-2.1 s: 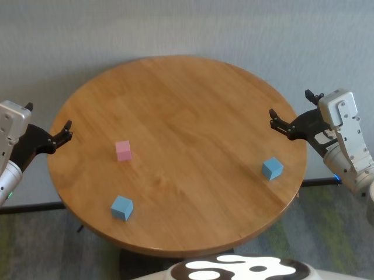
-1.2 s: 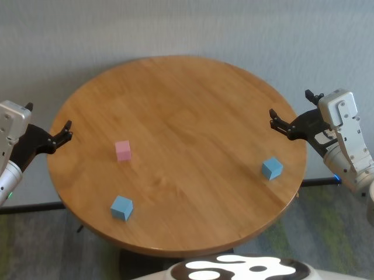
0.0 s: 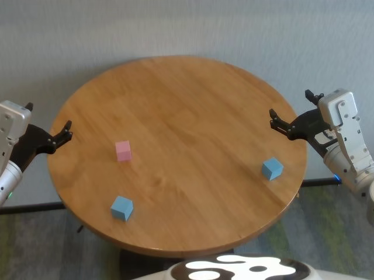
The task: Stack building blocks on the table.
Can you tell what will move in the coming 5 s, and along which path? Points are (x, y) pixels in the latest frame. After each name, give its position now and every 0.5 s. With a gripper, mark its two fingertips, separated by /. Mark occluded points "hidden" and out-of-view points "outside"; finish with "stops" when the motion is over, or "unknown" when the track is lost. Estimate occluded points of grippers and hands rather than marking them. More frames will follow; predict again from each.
left gripper: (32, 104)/(70, 121) (70, 133)/(100, 156) (98, 165)/(119, 191) (103, 176)/(124, 203) (109, 183)/(130, 211) (112, 184)/(134, 212) (112, 182)/(135, 209) (112, 183)/(136, 209) (113, 187)/(137, 211) (115, 190)/(139, 214) (115, 196)/(138, 219)

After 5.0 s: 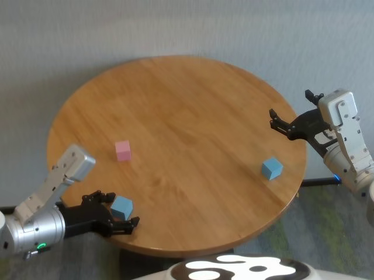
blue cube: (122, 208) (122, 208) (122, 208) (122, 208) (119, 209) (118, 206) (120, 193) (140, 182) (165, 173) (173, 179) (186, 185)
left gripper: (115, 196)/(138, 219) (117, 195)/(141, 218) (117, 195)/(140, 217) (120, 198)/(136, 214) (121, 200)/(133, 211) (120, 196)/(132, 207) (123, 183)/(135, 195) (144, 173)/(154, 186) (171, 164)/(179, 178) (180, 171)/(188, 185) (193, 177)/(199, 192)

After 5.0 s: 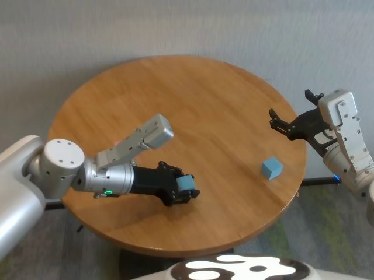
left gripper: (193, 177)/(199, 192) (194, 175)/(201, 189) (193, 172)/(199, 186) (192, 168)/(199, 183) (183, 145)/(195, 166) (174, 122)/(192, 149) (155, 104)/(179, 132) (119, 90)/(150, 113) (105, 86)/(138, 106) (109, 87)/(142, 108) (111, 87)/(144, 109)
right gripper: (271, 110)/(307, 91) (271, 110)/(307, 91) (271, 110)/(307, 91) (271, 110)/(307, 91) (271, 110)/(307, 91) (271, 110)/(307, 91) (271, 110)/(307, 91) (271, 110)/(307, 91) (270, 119)/(305, 101) (269, 134)/(302, 118) (266, 153)/(297, 139)

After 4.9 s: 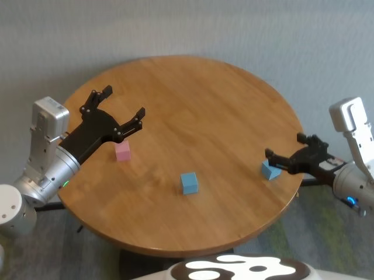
blue cube: (272, 169) (272, 169) (272, 169) (272, 169) (272, 169) (272, 169) (272, 169) (272, 168) (264, 165) (254, 162) (243, 159)
right gripper: (266, 151)/(298, 136) (262, 162)/(292, 148) (257, 168)/(287, 155) (256, 168)/(285, 155) (254, 168)/(284, 155) (254, 167)/(283, 155) (254, 167)/(283, 155) (259, 165)/(277, 156) (252, 163)/(268, 154) (243, 161)/(256, 150) (233, 160)/(245, 147)

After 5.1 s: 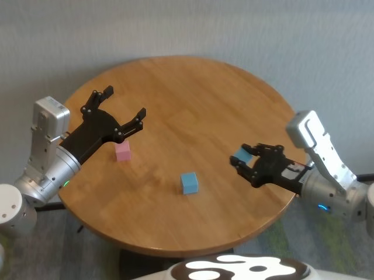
blue cube: (241, 158) (224, 163) (206, 169) (193, 173) (194, 174) stops
right gripper: (231, 159)/(243, 146) (213, 164)/(225, 151) (195, 168)/(206, 156) (181, 172)/(192, 160) (182, 173)/(193, 161) (181, 174)/(192, 162) (181, 174)/(192, 162) (180, 171)/(197, 154) (179, 161)/(204, 138) (197, 136)/(227, 109) (215, 116)/(250, 90)

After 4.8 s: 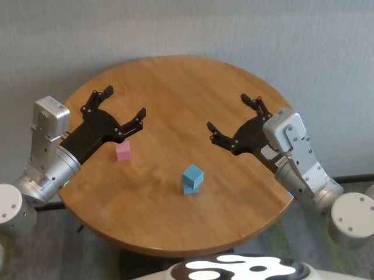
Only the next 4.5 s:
left gripper: (112, 87)/(144, 109) (112, 87)/(144, 109) (112, 87)/(144, 109) (112, 87)/(144, 109) (111, 88)/(144, 110) (110, 97)/(145, 114) (109, 105)/(145, 119) (108, 114)/(145, 125) (104, 132)/(140, 140) (104, 134)/(140, 142)
right gripper: (209, 124)/(243, 96) (221, 109)/(257, 84) (229, 98)/(268, 78) (228, 94)/(266, 74) (234, 93)/(269, 74) (232, 94)/(267, 74) (230, 94)/(265, 74) stops

